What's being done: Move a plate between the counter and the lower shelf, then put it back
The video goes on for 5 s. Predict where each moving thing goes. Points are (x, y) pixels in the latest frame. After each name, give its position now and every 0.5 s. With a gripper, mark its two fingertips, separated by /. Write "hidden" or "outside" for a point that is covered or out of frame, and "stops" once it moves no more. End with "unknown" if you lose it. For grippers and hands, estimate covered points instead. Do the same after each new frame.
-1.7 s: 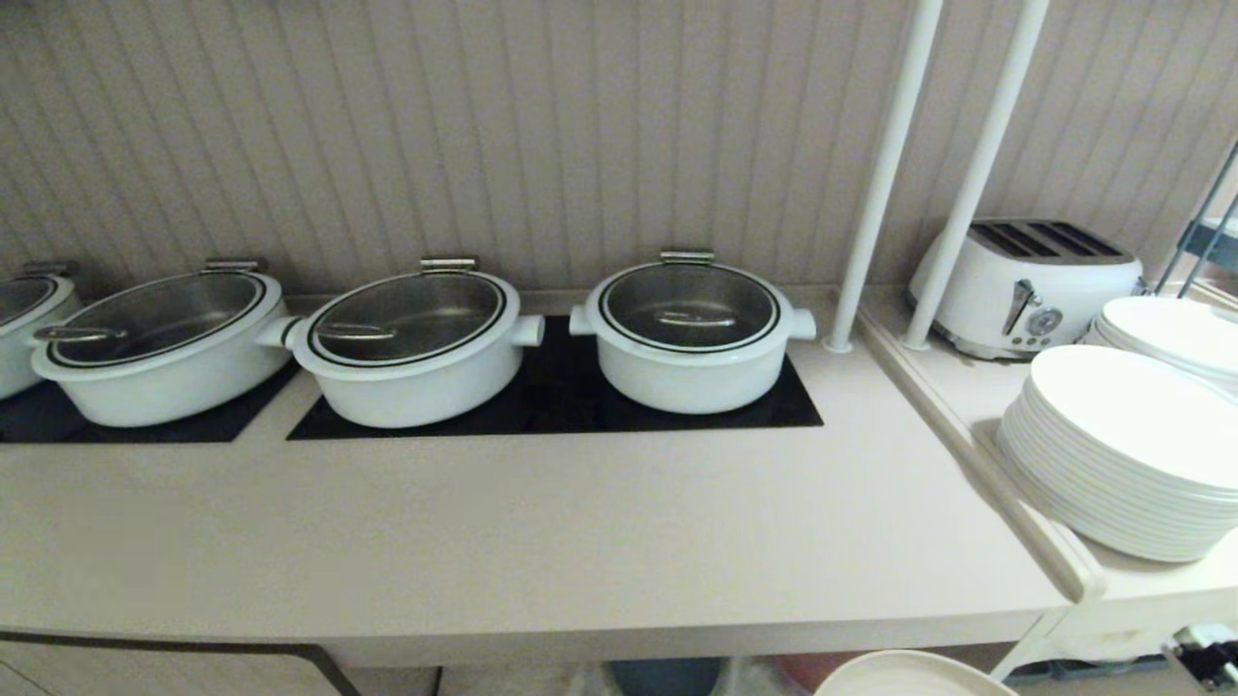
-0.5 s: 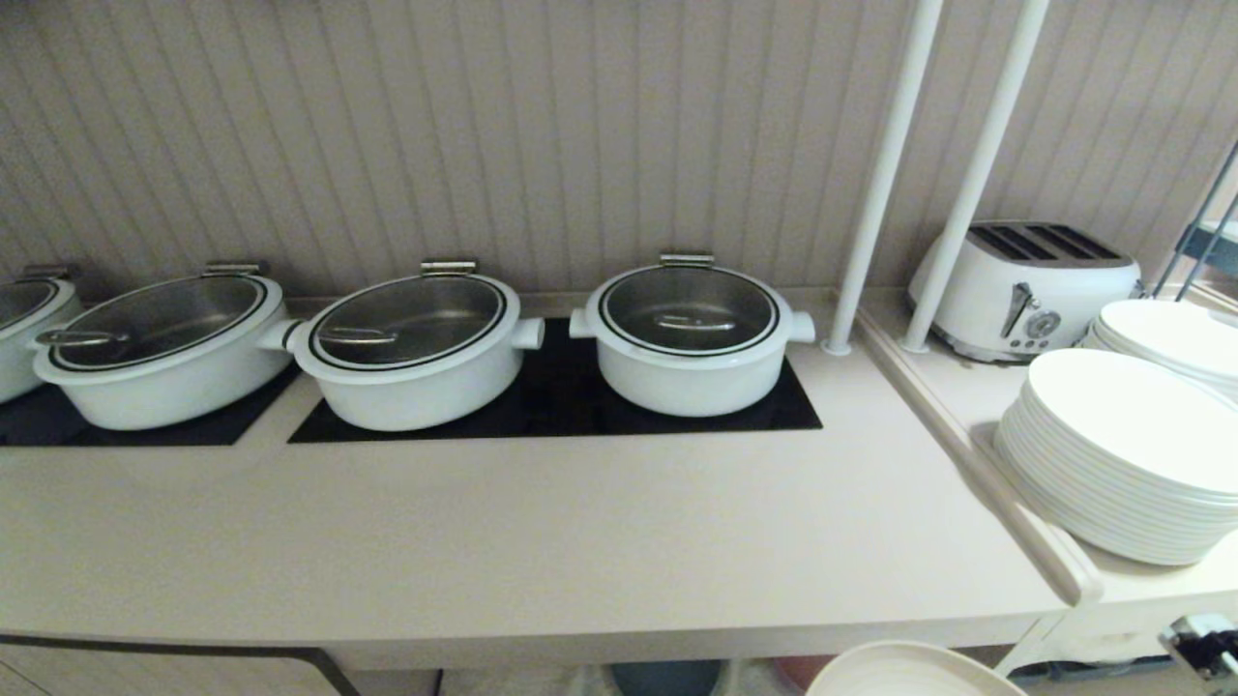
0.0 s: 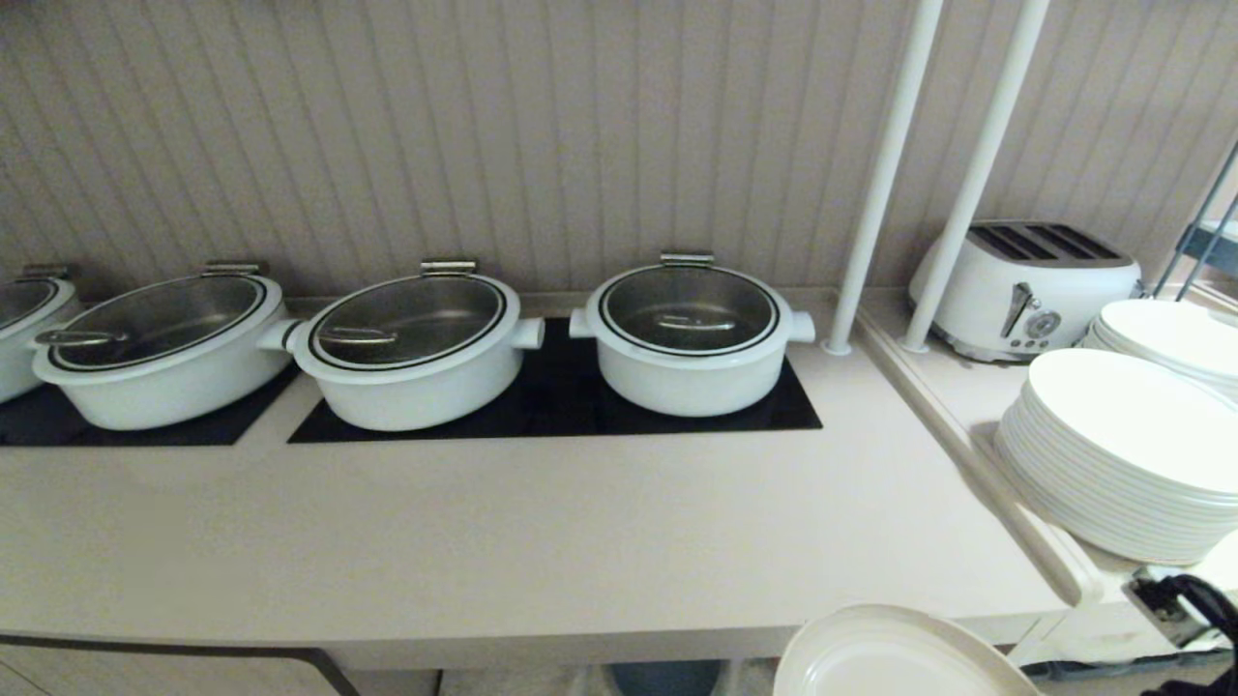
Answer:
white plate: (913, 694) (886, 663) (811, 612) (763, 575) (725, 561) (715, 550) (712, 547) (710, 539) stops
robot's right gripper: outside (988, 648)/(991, 648) (896, 582)/(898, 583) (841, 550)/(843, 551) (803, 537)/(805, 537) (790, 530)/(792, 530) (787, 531)/(789, 531) (786, 528)/(788, 528) stops

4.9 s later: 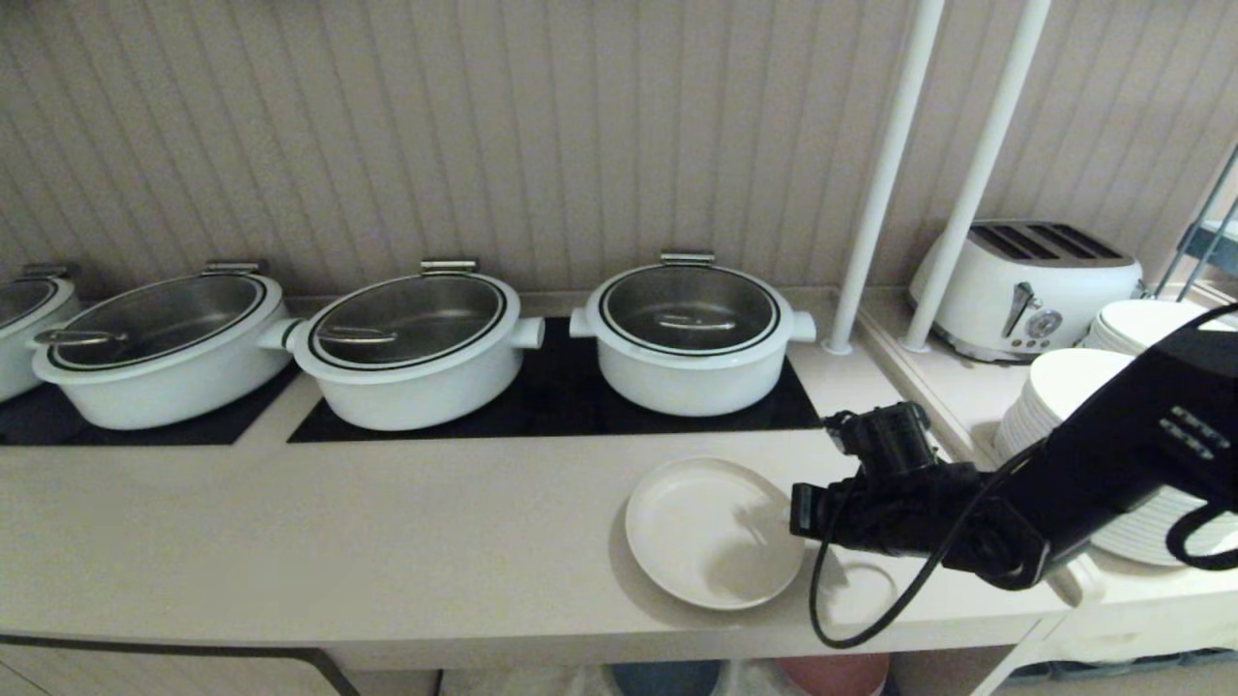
robot's right gripper: (788, 520)/(790, 521) (788, 522)/(790, 522) (788, 523)/(790, 524) (768, 518)/(809, 528) (759, 510)/(819, 523) (774, 497)/(842, 512) (811, 488)/(889, 505) (883, 496)/(918, 502) (967, 501)/(970, 502) (1074, 494)/(1078, 494) outside

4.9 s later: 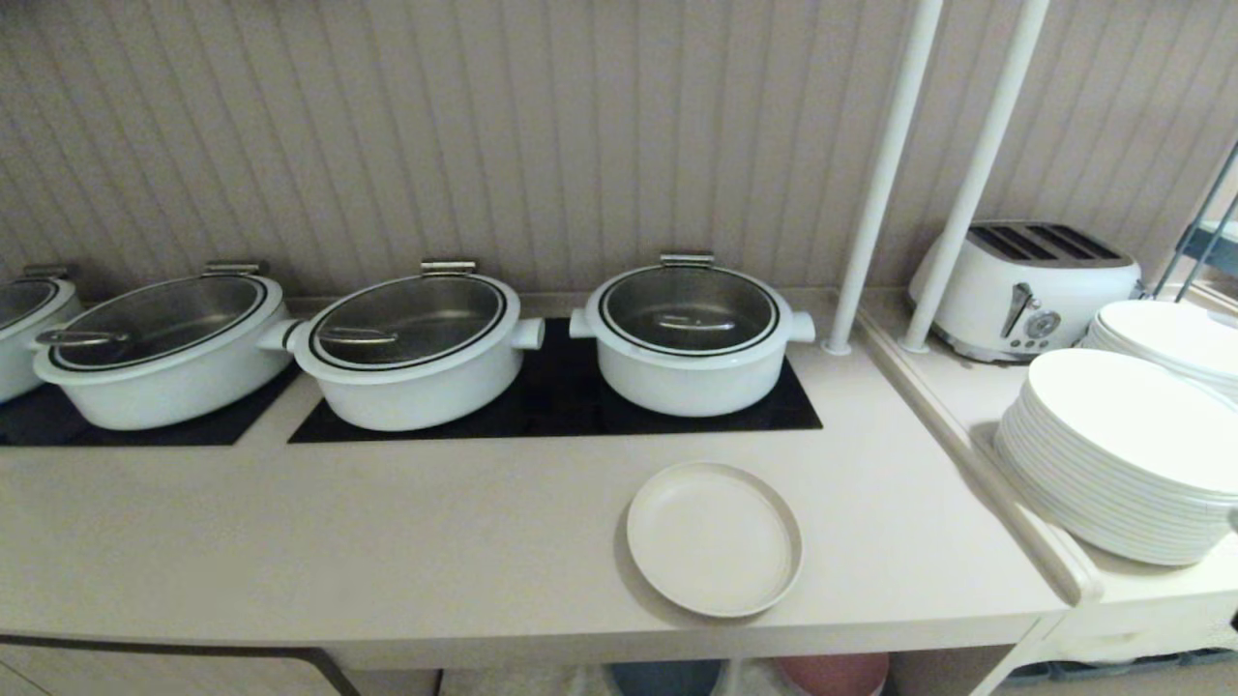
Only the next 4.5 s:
robot's right gripper: (1236, 521)/outside outside outside outside outside outside outside outside stops

